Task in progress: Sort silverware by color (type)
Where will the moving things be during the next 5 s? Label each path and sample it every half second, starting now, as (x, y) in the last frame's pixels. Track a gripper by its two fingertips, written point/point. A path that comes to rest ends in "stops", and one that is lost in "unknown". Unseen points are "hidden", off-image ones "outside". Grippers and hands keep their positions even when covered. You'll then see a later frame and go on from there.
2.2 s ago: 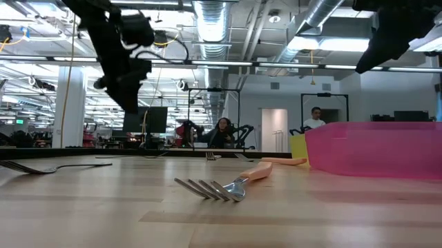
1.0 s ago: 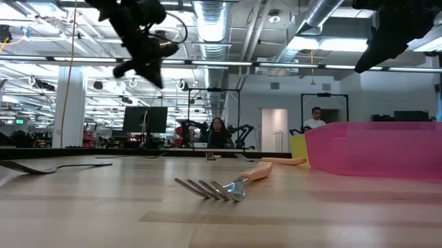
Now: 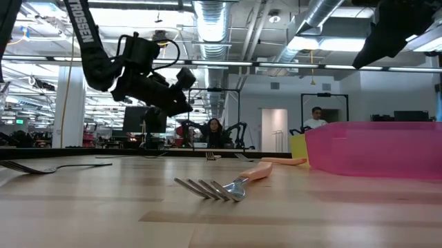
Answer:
robot's left gripper: (192, 108)/(192, 108) (200, 101)/(201, 101) (173, 84)/(173, 84) (156, 116)/(156, 116) (150, 127)/(150, 127) (158, 128)/(158, 128) (165, 128)/(165, 128) (160, 64)/(160, 64) (132, 20)/(132, 20) (123, 8)/(123, 8) (122, 7)/(122, 7)
robot's right gripper: (355, 63)/(354, 67) (357, 62)/(355, 66) (357, 62)/(355, 66) (356, 64)/(354, 68) (355, 64)/(353, 67) (355, 64)/(353, 67) (351, 63)/(349, 66) (251, 75)/(253, 77) (176, 95)/(180, 95) (150, 101)/(158, 100) (165, 126)/(177, 126)

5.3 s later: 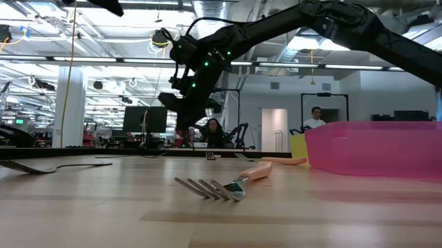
silver metal fork: (131, 156) (131, 156) (131, 156) (131, 156) (131, 156) (131, 156) (132, 156) (152, 159) (171, 161) stops
robot's left gripper: (121, 16)/(121, 16) (116, 78)/(116, 78) (110, 125)/(110, 125) (136, 138)/(136, 138) (154, 146)/(154, 146) (147, 147)/(147, 147) (135, 157)/(135, 157) (174, 156)/(174, 156) (156, 143)/(156, 143) (117, 142)/(117, 143) (91, 151)/(91, 151)
robot's right gripper: (176, 130)/(181, 130) (208, 80)/(208, 80) outside outside outside outside outside outside stops

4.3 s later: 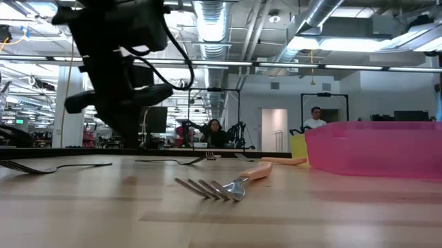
silver metal fork: (52, 167) (52, 167) (52, 167) (138, 170) (189, 172) stops
robot's left gripper: (137, 142)/(137, 142) (96, 148)/(96, 148) (90, 161)/(90, 161) (174, 132)/(174, 132) (171, 60)/(171, 60) (112, 8)/(113, 7) (87, 14)/(89, 5) outside outside outside outside
robot's right gripper: outside outside outside outside outside (238, 59)/(240, 59) (167, 98)/(170, 101) (184, 116)/(186, 120) (245, 79)/(243, 88) (248, 58)/(249, 67) (199, 93)/(202, 100)

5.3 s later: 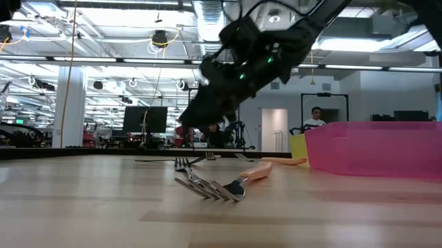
silver metal fork: (171, 161) (171, 161) (171, 161) (172, 161) (166, 152) (159, 134) (171, 85) (216, 63) (269, 51) (328, 64) (359, 81)
robot's right gripper: (179, 121)/(186, 127) (165, 149)/(177, 150) (173, 165)/(183, 163) (179, 166)/(180, 166) (176, 162)/(177, 162) (161, 132)/(161, 132) (174, 86)/(174, 86) (214, 63)/(215, 63) (267, 47)/(267, 48) (329, 62)/(329, 62) (380, 95)/(380, 96)

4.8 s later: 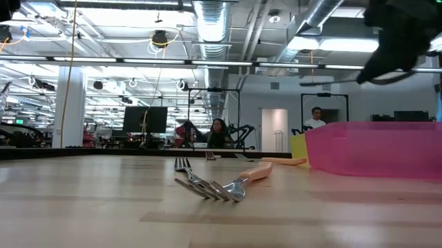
robot's left gripper: outside outside outside (90, 13)/outside (104, 23)/(110, 8) (109, 20)/(113, 6) (113, 16)/(116, 1) (111, 25)/(114, 11) (129, 12)/outside (130, 3)/outside outside
robot's right gripper: (358, 80)/(358, 81) (400, 113)/(400, 113) (416, 129)/(416, 129) (420, 148)/(421, 148) (423, 153)/(424, 153) (426, 155)/(427, 155) (425, 155)/(427, 154) (416, 134)/(416, 135) (346, 57)/(345, 71) (289, 38)/(281, 50) (255, 41)/(231, 64)

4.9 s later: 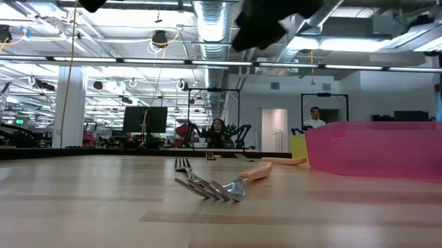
orange-handled fork: (230, 183) (230, 183) (230, 183) (229, 181) (227, 179) (233, 154) (246, 95) (202, 55) (163, 16) hidden hidden
robot's right gripper: (255, 27)/(236, 51) (269, 121)/(232, 127) (257, 143)/(222, 141) (271, 192)/(233, 183) (268, 200)/(250, 195) (261, 190)/(255, 188) (268, 110)/(262, 110) (206, 58)/(204, 59) (156, 15)/(156, 17) outside outside

